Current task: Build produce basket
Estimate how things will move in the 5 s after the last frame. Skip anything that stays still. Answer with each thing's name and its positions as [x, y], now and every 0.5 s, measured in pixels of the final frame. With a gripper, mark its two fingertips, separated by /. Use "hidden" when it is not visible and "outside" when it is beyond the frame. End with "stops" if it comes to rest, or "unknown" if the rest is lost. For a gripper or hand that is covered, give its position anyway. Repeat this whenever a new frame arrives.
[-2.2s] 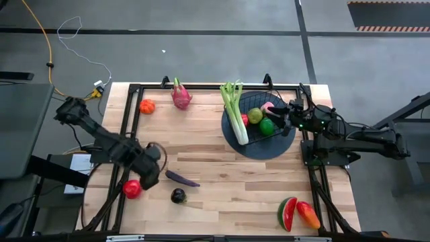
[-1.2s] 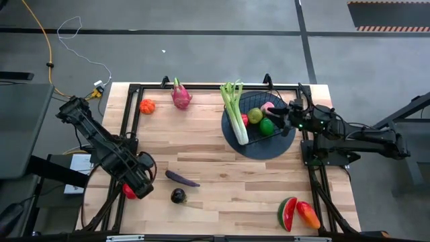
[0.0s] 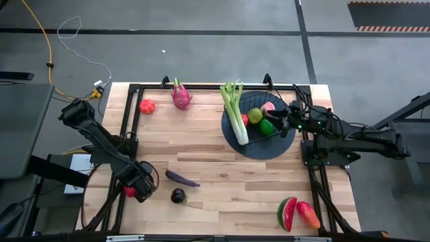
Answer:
red pomegranate: [132, 189] [132, 188] [138, 184] [166, 162] [191, 123] [201, 124] [203, 124] [220, 118] [248, 118] [257, 122] [254, 120]
robot's left gripper: [127, 181]/[138, 194] [127, 180]/[138, 194] [132, 180]/[138, 193] [163, 155]/[166, 169] [191, 115]/[194, 129] [200, 119]/[203, 129] [201, 119]/[204, 129] [216, 115]/[219, 124] [249, 113]/[254, 123] [254, 118]/[260, 129] [250, 114]/[258, 125]
robot's right gripper: [265, 116]/[267, 112] [265, 117]/[267, 112] [265, 117]/[267, 112] [265, 118]/[266, 114] [266, 114]/[266, 111] [264, 112]/[265, 109] [260, 112]/[262, 110] [263, 106]/[263, 103] [275, 93]/[274, 89] stops

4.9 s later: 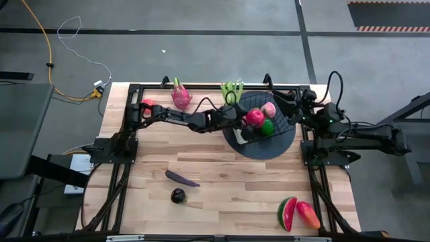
red pomegranate: [255, 118] [253, 128] [256, 130] stops
robot's left gripper: [251, 113]/[259, 124] [249, 115]/[257, 128] [249, 109]/[256, 124] [224, 102]/[229, 120] [189, 95]/[193, 109] [184, 94]/[188, 110] stops
robot's right gripper: [274, 96]/[273, 91] [274, 96]/[273, 91] [273, 96]/[272, 91] [269, 99]/[269, 95] [263, 104]/[264, 99] [263, 105]/[265, 98] [264, 102]/[266, 97] [261, 112]/[262, 108] [277, 174]/[281, 172] [288, 210]/[295, 208] [282, 207]/[291, 206]

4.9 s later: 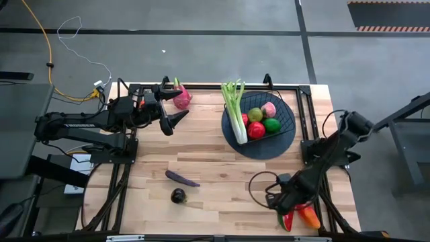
watermelon slice: [287, 214] [287, 214] [288, 214] [275, 207] [251, 180] [235, 151] [233, 147] [232, 136] [231, 130] [233, 123] [251, 119]
robot's left gripper: [183, 92]/[189, 110] [183, 92]/[189, 110] [183, 92]/[189, 110] [183, 92]/[189, 110] [183, 92]/[189, 110] [189, 108]/[186, 122] [189, 108]/[186, 121] [189, 108]/[186, 128] [198, 115]/[197, 131] [198, 119]/[198, 120] [198, 119]/[198, 119]
robot's right gripper: [282, 205]/[290, 204] [282, 207]/[290, 206] [282, 206]/[291, 205] [280, 204]/[284, 204] [244, 178]/[245, 176] [241, 156]/[240, 152] [241, 144]/[240, 141] [241, 137]/[240, 133] [240, 133]/[239, 129] [242, 130]/[240, 126] [258, 110]/[258, 106]

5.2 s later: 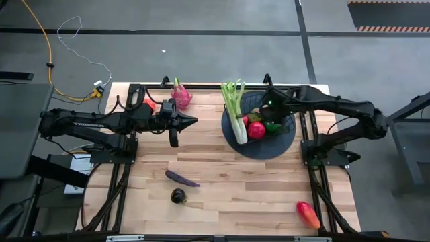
watermelon slice: [263, 119] [267, 122] [269, 124] stops
robot's left gripper: [198, 120]/[198, 120] [198, 120]/[198, 120] [198, 121]/[198, 121] [183, 115]/[183, 115] [179, 114]/[179, 114] [179, 116]/[179, 118] [183, 123]/[181, 134] [179, 160]/[175, 173] [174, 169]/[171, 181] [176, 171]/[172, 183] [174, 174]/[172, 180]
robot's right gripper: [270, 119]/[269, 115] [269, 125]/[267, 121] [275, 127]/[271, 116] [262, 127]/[265, 118] [254, 130]/[254, 118] stops

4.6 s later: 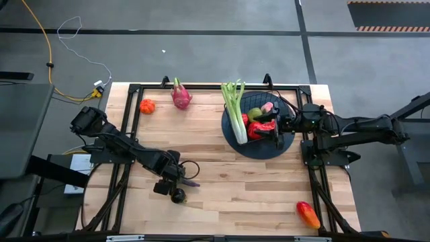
purple eggplant: [181, 179] [182, 179] [188, 149] [202, 117] [222, 117] [230, 119] [231, 117] [234, 115] [239, 114] [260, 112] [265, 110]
robot's left gripper: [175, 171]/[171, 182] [174, 174]/[172, 180] [181, 148]/[180, 155] [197, 117]/[198, 124] [224, 120]/[225, 126] [229, 124]/[230, 130] [229, 121]/[230, 126] [229, 121]/[230, 127] [223, 116]/[224, 126] [189, 99]/[190, 111] [172, 97]/[173, 108]
robot's right gripper: [254, 131]/[253, 120] [254, 131]/[253, 120] [254, 131]/[254, 119] [250, 127]/[249, 116] [236, 126]/[235, 114] [232, 127]/[230, 116] [225, 128]/[223, 117] [226, 123]/[225, 118] [233, 117]/[233, 112] [256, 115]/[256, 110] [259, 113]/[259, 109]

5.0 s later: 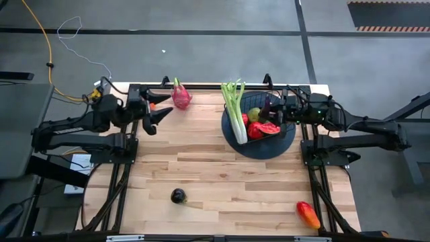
robot's left gripper: [172, 97]/[173, 108] [171, 108]/[171, 108] stops
robot's right gripper: [259, 113]/[259, 109] [260, 108]/[262, 104] [265, 108]/[264, 103] [263, 112]/[262, 108] [259, 107]/[258, 103] [259, 109]/[258, 102] [264, 109]/[263, 98] [255, 110]/[256, 101] [263, 106]/[259, 99] [260, 110]/[256, 102] [252, 122]/[253, 109]

